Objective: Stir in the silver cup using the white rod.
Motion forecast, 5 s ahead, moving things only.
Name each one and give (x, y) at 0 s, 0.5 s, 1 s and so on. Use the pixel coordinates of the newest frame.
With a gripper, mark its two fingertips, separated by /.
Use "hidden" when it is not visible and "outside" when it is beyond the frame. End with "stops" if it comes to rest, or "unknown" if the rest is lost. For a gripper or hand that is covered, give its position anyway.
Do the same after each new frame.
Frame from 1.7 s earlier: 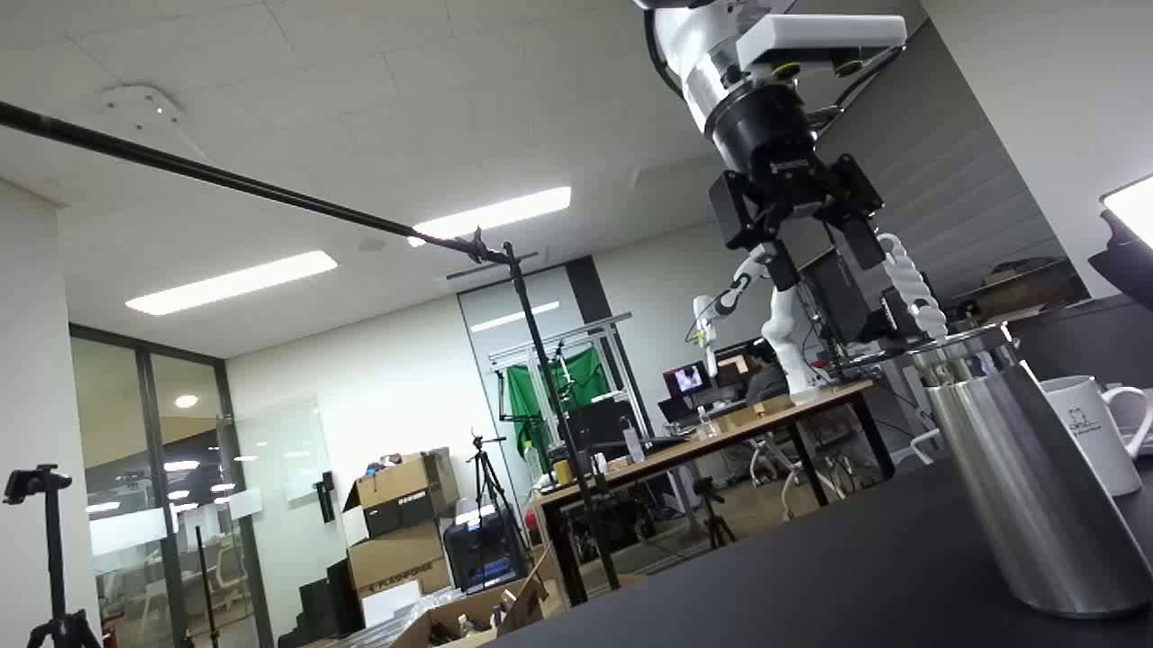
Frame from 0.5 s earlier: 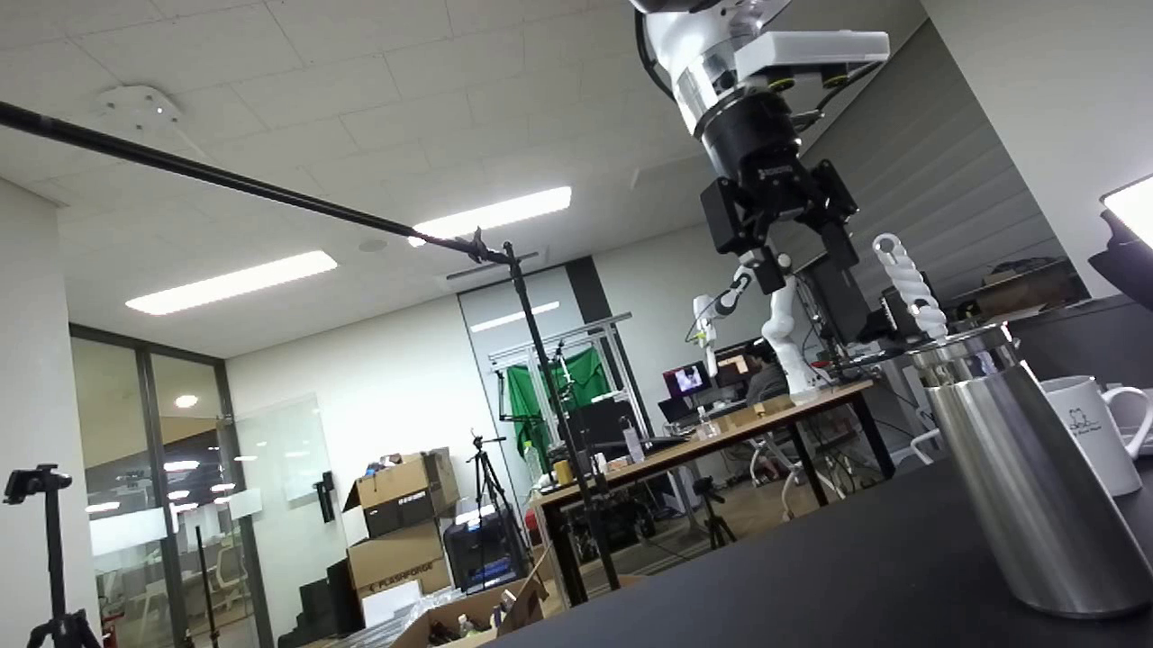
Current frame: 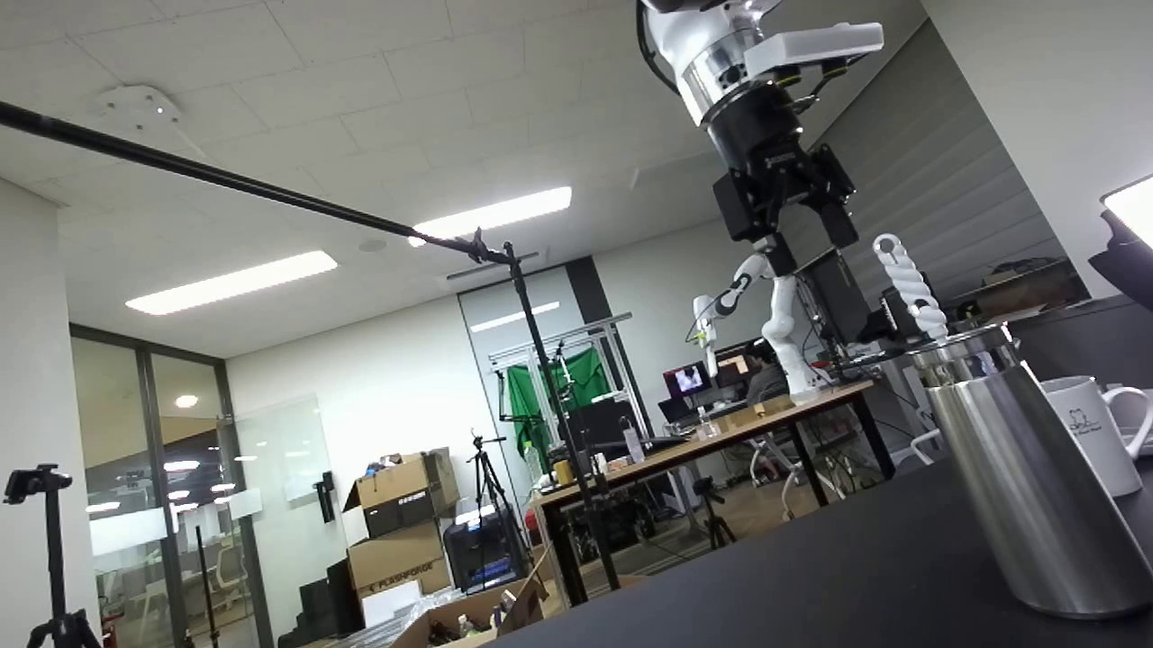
white twisted rod: (957, 382) (957, 382) (957, 382) (964, 382) (960, 373) (941, 325) (939, 309) (952, 352) (954, 371) (945, 359) (948, 334)
gripper: (843, 247)/(788, 273) (911, 220)/(858, 252) (931, 250)/(885, 279) (925, 271)/(906, 283) (917, 272)/(907, 277) (884, 221)/(873, 226) (874, 180)/(863, 184) (912, 265)/(900, 269) (901, 224)/(889, 228) (866, 180)/(855, 183) (933, 264)/(921, 268)

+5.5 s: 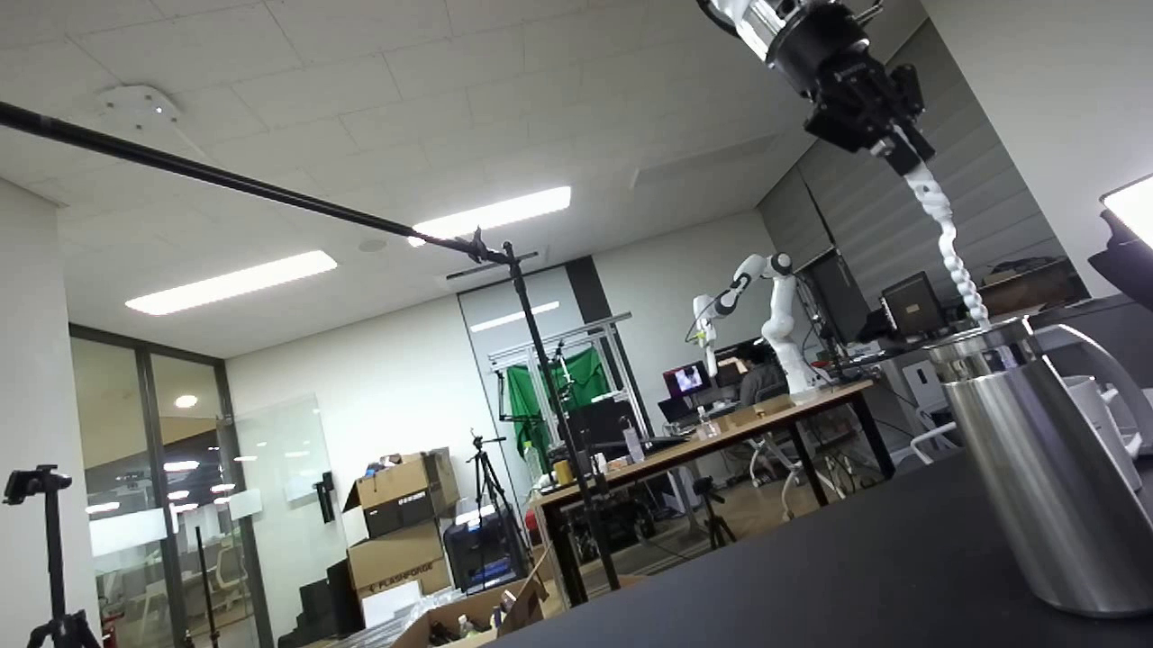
white twisted rod: (969, 288) (949, 293) (976, 371) (937, 320) (917, 340) (918, 371) (925, 359) (928, 356) (918, 364) (893, 373) (880, 381)
silver cup with handle: (1049, 468) (1048, 468) (1045, 468) (1030, 467) (982, 460) (945, 459) (949, 460) (950, 457) (945, 456) (923, 458) (909, 462)
gripper: (922, 164)/(912, 170) (885, 188)/(874, 192) (937, 267)/(925, 272) (898, 180)/(888, 184) (866, 240)/(854, 243) (905, 282)/(893, 285) (911, 252)/(899, 256) (909, 252)/(898, 257) (897, 263)/(887, 268) (856, 281)/(847, 286) (846, 302)/(837, 307)

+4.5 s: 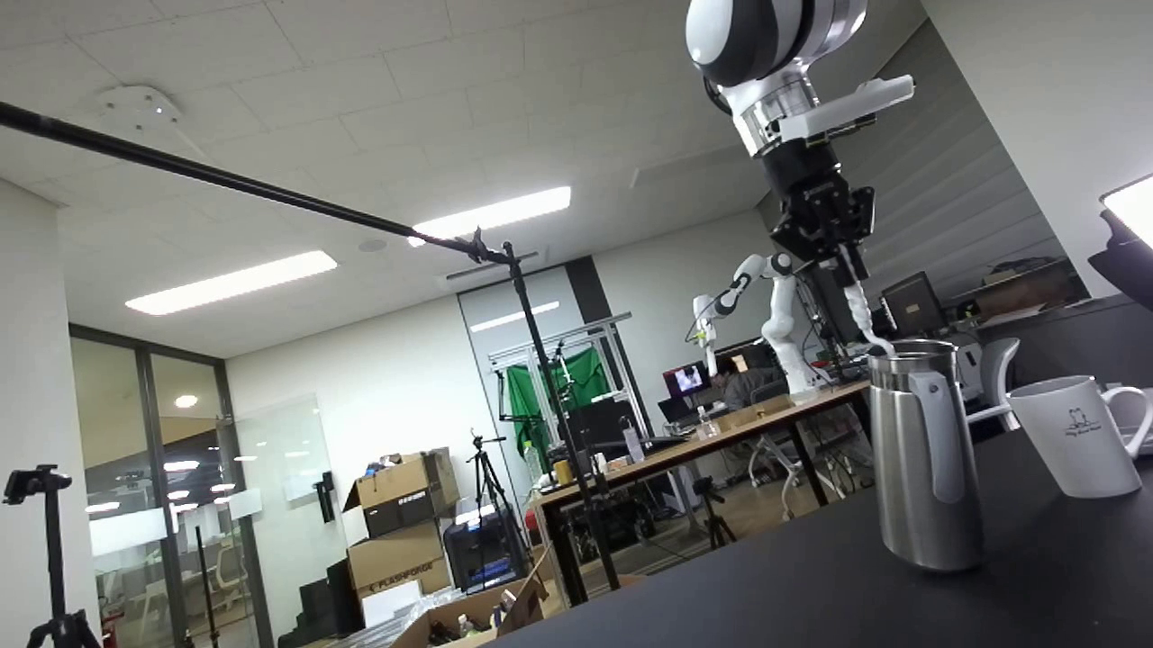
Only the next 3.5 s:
white twisted rod: (894, 373) (881, 381) (875, 381) (870, 342) (866, 317) (890, 367) (898, 370) (903, 369)
silver cup with handle: (924, 457) (910, 461) (900, 464) (912, 459) (926, 452) stops
gripper: (858, 280)/(849, 285) (847, 301)/(837, 306) (840, 299)/(831, 304) (843, 235)/(835, 241) (823, 212)/(815, 217) (860, 278)/(850, 282) (883, 298)/(873, 302) (879, 266)/(869, 270)

